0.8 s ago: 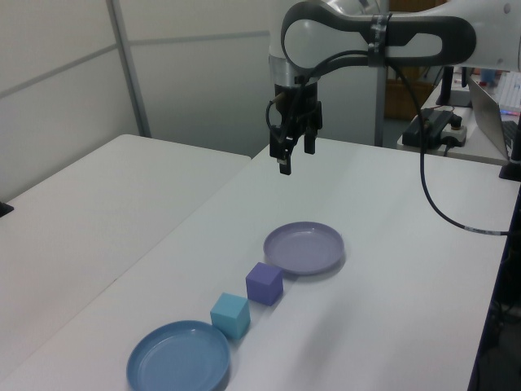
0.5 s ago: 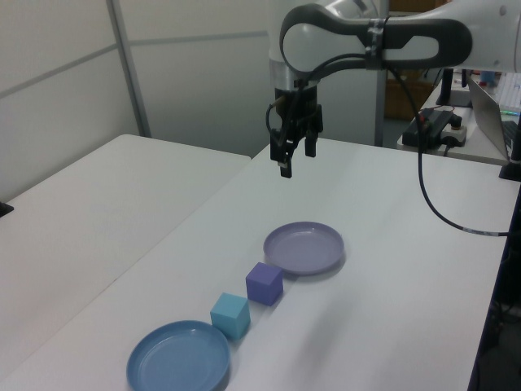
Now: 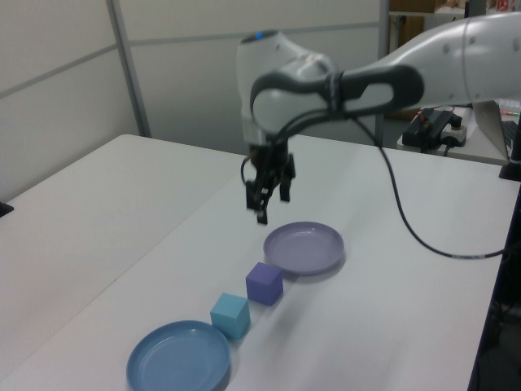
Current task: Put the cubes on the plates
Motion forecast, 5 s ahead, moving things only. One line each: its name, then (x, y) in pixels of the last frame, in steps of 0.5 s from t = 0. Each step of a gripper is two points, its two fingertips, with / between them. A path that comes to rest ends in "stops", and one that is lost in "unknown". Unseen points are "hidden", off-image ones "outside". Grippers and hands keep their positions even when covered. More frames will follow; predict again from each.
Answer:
purple cube: (265, 284) (265, 284) (265, 284) (265, 284) (264, 280) (270, 256) (296, 231) (299, 242) (300, 247) stops
gripper: (286, 202)/(265, 222) (275, 239)/(256, 262) (275, 248)/(258, 272) (274, 264)/(259, 291) (272, 275)/(261, 293) (274, 248)/(261, 263) (306, 226)/(293, 239) (310, 228)/(294, 246) (294, 233)/(275, 255) (259, 257)/(239, 279) (242, 288)/(223, 314)

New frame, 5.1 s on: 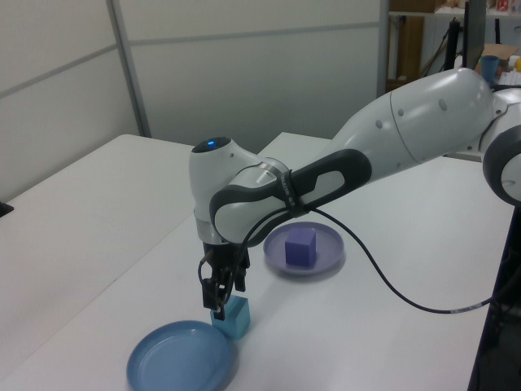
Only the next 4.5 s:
light blue cube: (230, 316) (230, 316) (231, 315) (219, 293) (204, 319) (193, 347) (190, 352) stops
gripper: (241, 292)/(221, 318) (244, 293)/(226, 321) (241, 304)/(229, 324) (234, 286)/(222, 303) (201, 308)/(188, 328) (204, 336)/(191, 357) (196, 304)/(174, 336) (243, 221)/(218, 249) (305, 180)/(278, 202) (317, 163)/(291, 184)

